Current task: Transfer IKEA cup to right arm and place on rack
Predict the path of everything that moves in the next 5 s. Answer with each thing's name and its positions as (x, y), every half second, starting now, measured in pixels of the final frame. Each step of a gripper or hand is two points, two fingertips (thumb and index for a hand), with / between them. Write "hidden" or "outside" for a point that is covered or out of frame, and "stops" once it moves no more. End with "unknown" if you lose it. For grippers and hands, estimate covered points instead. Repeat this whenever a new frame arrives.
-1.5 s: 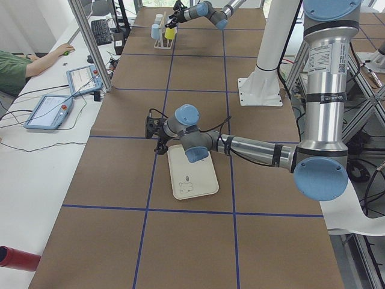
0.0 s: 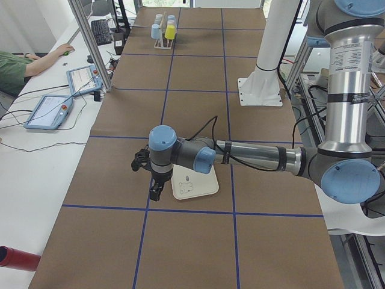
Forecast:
green-handled stick tool: (72, 41) (72, 41) (72, 41) (72, 41) (72, 41) (72, 41) (72, 40) (71, 39) (70, 38) (58, 31) (38, 20)
human hand (holding tool) on the right: (70, 46)/(75, 49) (70, 46)/(75, 49) (70, 46)/(75, 49) (70, 46)/(75, 49) (70, 46)/(75, 49) (70, 46)/(75, 49) (69, 46)/(73, 49) (66, 45)/(70, 49) (64, 44)/(67, 48) (54, 37)/(60, 43) (38, 27)/(48, 34)
robot's left gripper: (157, 196)/(166, 178) (161, 210)/(170, 191) (163, 218)/(172, 198) (168, 215)/(174, 194) (173, 206)/(177, 185) (174, 208)/(178, 187) (175, 210)/(179, 188) stops
robot's right gripper: (184, 5)/(182, 0) (187, 4)/outside (189, 5)/(187, 1) (190, 5)/(188, 1) (191, 6)/(190, 1) stops

